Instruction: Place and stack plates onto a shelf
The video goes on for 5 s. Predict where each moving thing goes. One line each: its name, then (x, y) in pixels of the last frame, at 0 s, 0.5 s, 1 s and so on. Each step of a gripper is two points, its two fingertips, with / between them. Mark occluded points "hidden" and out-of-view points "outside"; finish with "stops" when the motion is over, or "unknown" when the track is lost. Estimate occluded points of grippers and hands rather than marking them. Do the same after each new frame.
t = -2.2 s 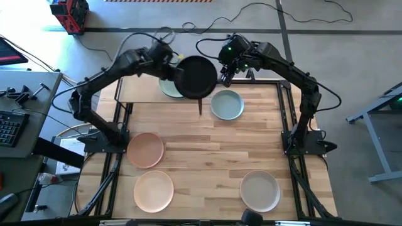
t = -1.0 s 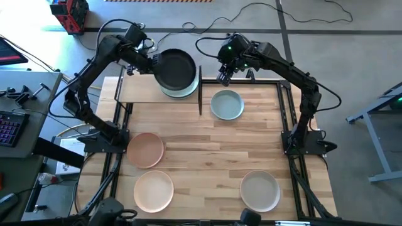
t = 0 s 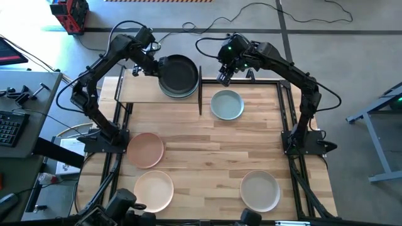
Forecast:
robot's left gripper: (160, 76)/(161, 76) (160, 78)/(163, 77) (156, 82)/(159, 82) (153, 83)/(156, 83) (151, 83)/(154, 83) (155, 84)/(158, 85) (154, 83)/(157, 83) (154, 94)/(157, 96) (162, 112)/(164, 114) (162, 125)/(165, 127) (152, 145)/(155, 148)
robot's right gripper: (220, 71)/(223, 66) (220, 71)/(223, 66) (220, 71)/(223, 66) (222, 72)/(224, 68) (222, 73)/(224, 68) (221, 72)/(224, 68) (222, 73)/(225, 68) (226, 83)/(229, 78) (232, 92)/(235, 87) (229, 98)/(231, 93) (226, 108)/(228, 104)

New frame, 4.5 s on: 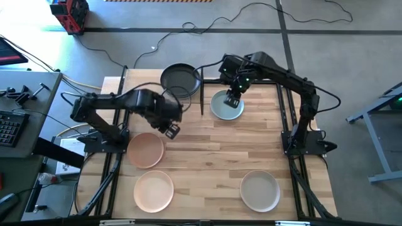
robot's left gripper: (162, 125)/(165, 127) (152, 145)/(155, 148) (147, 158)/(150, 160) (155, 162)/(158, 164) (156, 164)/(159, 165) (156, 162)/(159, 163) (157, 164)/(159, 165) (156, 163)/(159, 165) (154, 163)/(157, 164) (152, 162)/(154, 164) (155, 164)/(156, 164)
robot's right gripper: (229, 98)/(231, 93) (226, 108)/(228, 104) (224, 120)/(227, 115) (222, 126)/(225, 120) stops

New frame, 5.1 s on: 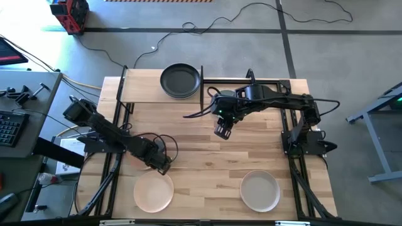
salmon pink plate: (143, 151) (140, 146) (142, 136) (146, 115) (143, 92) (138, 79) (137, 77) (139, 78) (141, 79) stops
robot's left gripper: (156, 164)/(156, 164) (153, 161)/(153, 161) (149, 152)/(149, 152) (153, 132)/(153, 132) (150, 107)/(150, 107) (142, 93)/(142, 93) (146, 90)/(146, 90) (148, 91)/(148, 91) (149, 93)/(149, 93) (150, 92)/(150, 93) (151, 92)/(152, 94)
robot's right gripper: (220, 124)/(223, 119) (220, 124)/(222, 119) (220, 119)/(222, 113) (223, 102)/(225, 96) (228, 90)/(230, 85) (230, 85)/(232, 80) stops

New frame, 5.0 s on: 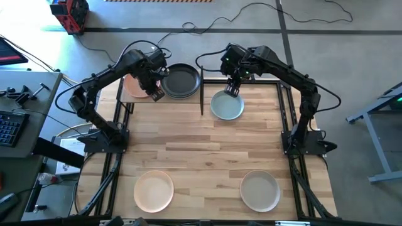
robot's left gripper: (151, 92)/(152, 94) (151, 99)/(152, 100) (156, 116)/(157, 117) (157, 119)/(158, 120) (159, 118)/(160, 119) (160, 118)/(161, 119) (160, 118)/(161, 119) (160, 117)/(161, 118) (160, 115)/(160, 116) (159, 110)/(160, 111) (157, 109)/(158, 111)
robot's right gripper: (229, 84)/(231, 79) (230, 89)/(232, 85) (226, 101)/(227, 96) (231, 118)/(232, 114) (229, 125)/(229, 121) (229, 123)/(228, 119) (227, 121)/(226, 117) (227, 122)/(227, 119) (227, 119)/(227, 119) (227, 120)/(227, 120) (227, 126)/(227, 126)

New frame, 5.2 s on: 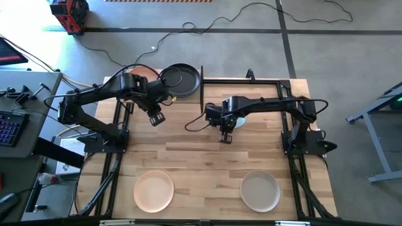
pale blue-green plate: (228, 114) (215, 131) (200, 139) (189, 137) (189, 137) (190, 137) (190, 137) (191, 137) (180, 134) (170, 126) (159, 103)
robot's left gripper: (157, 109)/(158, 111) (157, 114)/(160, 116) (158, 117)/(162, 118) (160, 121)/(163, 123) (165, 127)/(168, 128) (172, 129)/(176, 130) (173, 131)/(175, 132) (174, 131)/(174, 131) (167, 128)/(167, 128) (155, 114)/(155, 114) (141, 95)/(141, 95)
robot's right gripper: (225, 130)/(225, 130) (218, 146)/(218, 146) (209, 153)/(209, 153) (202, 151)/(202, 151) (203, 152)/(203, 152) (205, 152)/(205, 152) (206, 150)/(206, 150) (206, 151)/(206, 150) (209, 153)/(207, 146) (210, 153)/(209, 145) (211, 140)/(212, 133)

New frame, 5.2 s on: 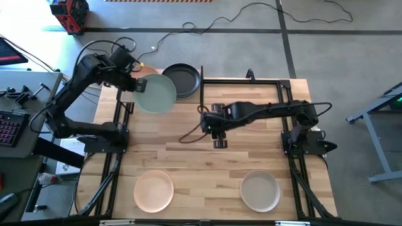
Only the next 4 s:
pale blue-green plate: (155, 94) (144, 82) (136, 75) (141, 76) (141, 76) (139, 78) (141, 77) (142, 80) (143, 80)
robot's left gripper: (136, 89)/(136, 89) (123, 82)/(123, 82) (116, 79)/(116, 79) (121, 80)/(122, 80) (123, 81)/(123, 81) (120, 80)/(120, 80) (123, 79)/(123, 79) (124, 82)/(126, 81) (133, 86)/(135, 85)
robot's right gripper: (212, 132)/(212, 125) (216, 110)/(215, 103) (220, 97)/(220, 91) (222, 93)/(222, 87) stops

